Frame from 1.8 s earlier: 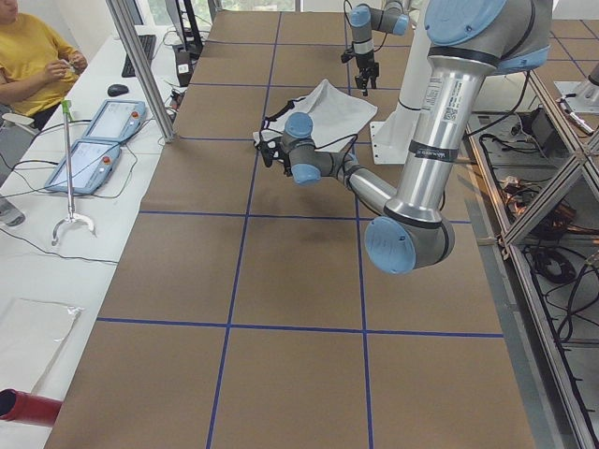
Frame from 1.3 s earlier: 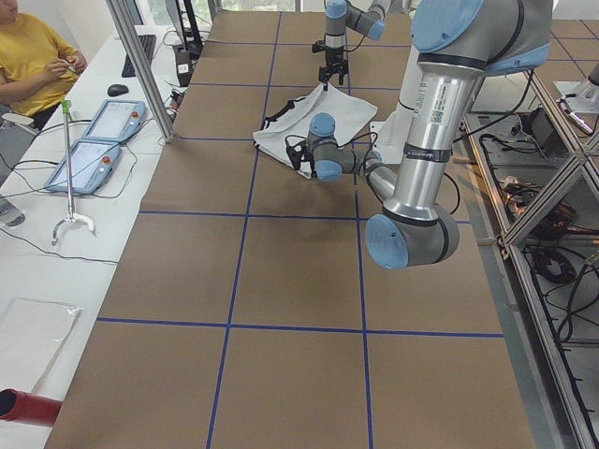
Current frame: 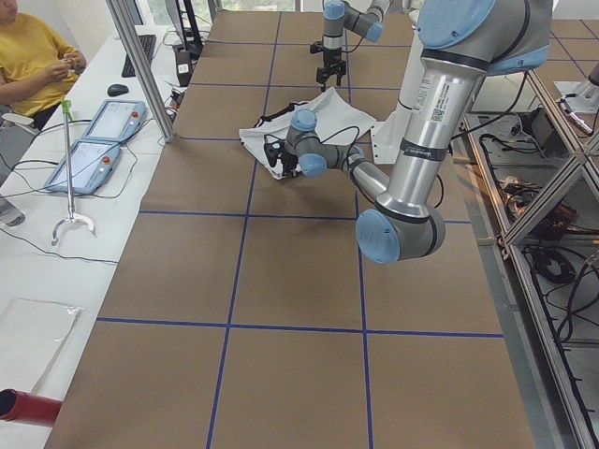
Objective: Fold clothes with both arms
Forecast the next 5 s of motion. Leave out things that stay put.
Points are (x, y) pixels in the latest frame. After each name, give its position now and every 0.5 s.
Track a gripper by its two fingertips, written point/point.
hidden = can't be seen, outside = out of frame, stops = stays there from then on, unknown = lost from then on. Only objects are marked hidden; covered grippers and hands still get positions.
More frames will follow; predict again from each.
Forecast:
light grey T-shirt with black trim: (307, 131) (295, 137) (283, 143) (271, 149) stops
robot's left gripper: (284, 175)/(284, 175) (235, 169)/(235, 168) (207, 164)/(207, 164) (210, 165)/(207, 154) (227, 166)/(224, 151) (232, 165)/(229, 150) (233, 163)/(231, 148) (233, 162)/(231, 147) (235, 161)/(232, 146) (238, 160)/(235, 145) (243, 159)/(240, 144)
robot's right gripper: (324, 93)/(338, 88) (322, 93)/(336, 88) (320, 93)/(334, 89) (311, 96)/(325, 92) (314, 103)/(323, 96) (326, 113)/(330, 102) (328, 123)/(330, 110) (323, 128)/(322, 114) (312, 121)/(308, 107) (309, 113)/(306, 99) (294, 125)/(292, 111)

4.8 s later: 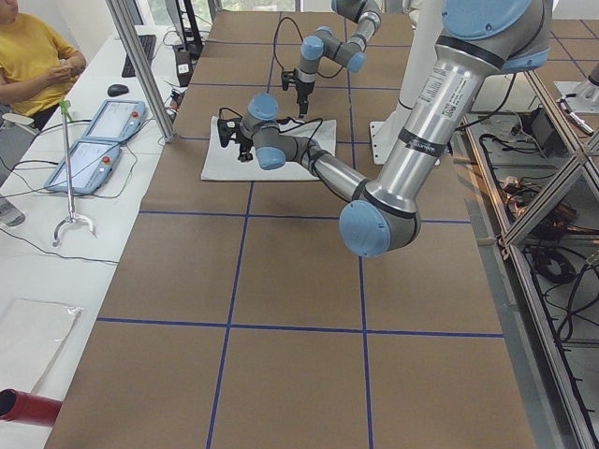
robot's right gripper: (301, 119)/(299, 105) (285, 132)/(283, 118) (277, 130)/(275, 115) (276, 117)/(273, 102) (276, 115)/(276, 102) (296, 117)/(304, 108) (314, 121)/(327, 117) (321, 126)/(334, 122) (321, 128)/(335, 123) (320, 130)/(333, 126) (324, 131)/(328, 130)

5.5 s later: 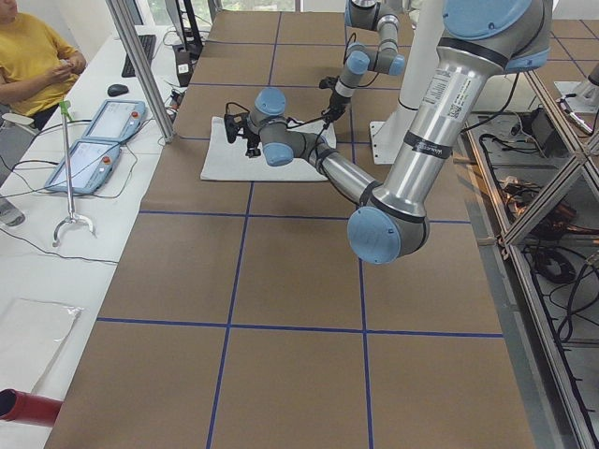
light grey T-shirt with black trim: (270, 150) (270, 150) (270, 150) (271, 150) (272, 150) (272, 150) (273, 149) (273, 149) (276, 147) (286, 143) (283, 143)
robot's left gripper: (248, 155)/(245, 139) (248, 154)/(245, 139) (266, 154)/(261, 138) (311, 167)/(302, 152) (336, 177)/(323, 162) (338, 179)/(326, 165) (340, 181)/(329, 168) (337, 177)/(334, 173) (338, 162)/(338, 161) (349, 146)/(348, 145) (355, 128)/(354, 128)
robot's right gripper: (325, 129)/(326, 129) (324, 125)/(325, 125) (327, 126)/(327, 126) (327, 126)/(328, 126) (327, 126)/(328, 126) (327, 126)/(328, 126) (328, 126)/(328, 126) (328, 126)/(328, 126) (327, 123)/(328, 123) (338, 113)/(339, 113) (340, 101)/(341, 101)

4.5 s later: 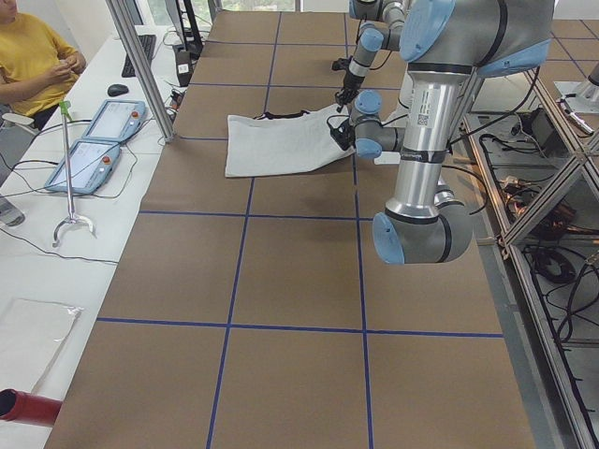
light grey T-shirt with black trim: (286, 143) (282, 143) (278, 143) (274, 143) (268, 143) stops
robot's left gripper: (350, 144)/(349, 144) (353, 127)/(353, 127) (313, 133)/(313, 132) (280, 139)/(280, 139) (255, 152)/(255, 152) (227, 171)/(225, 165) (220, 177)/(216, 163) (219, 196)/(222, 181) (212, 243)/(228, 220) (203, 288)/(222, 263) (206, 281)/(224, 254)
robot's right gripper: (339, 113)/(340, 112) (339, 100)/(340, 100) (306, 97)/(306, 97) (271, 105)/(272, 104) (253, 111)/(254, 110) (232, 107)/(237, 105) (218, 87)/(228, 79) (233, 66)/(239, 57) (253, 37)/(257, 29) (266, 18)/(267, 9) (273, 18)/(273, 9)

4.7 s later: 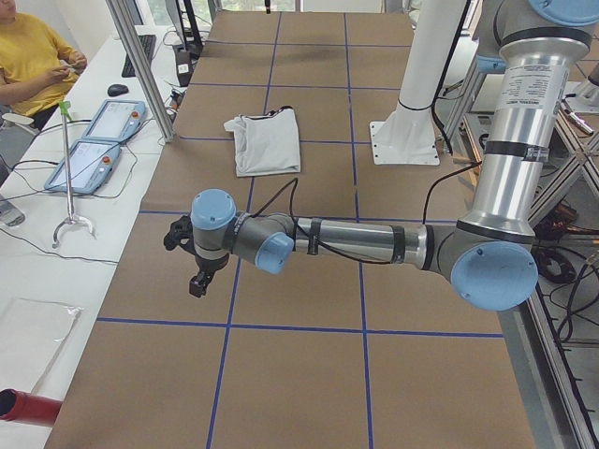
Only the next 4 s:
robot's left gripper: (202, 291)/(221, 264) (208, 279)/(226, 252) (210, 279)/(229, 252) (210, 276)/(230, 249) (209, 274)/(229, 248) (207, 271)/(228, 245) (214, 266)/(233, 239) stops
robot's right gripper: (270, 16)/(270, 7) (274, 22)/(273, 13) (275, 26)/(274, 18) (278, 26)/(277, 19) (279, 27)/(279, 19) (279, 24)/(279, 16) (283, 20)/(284, 13) stops

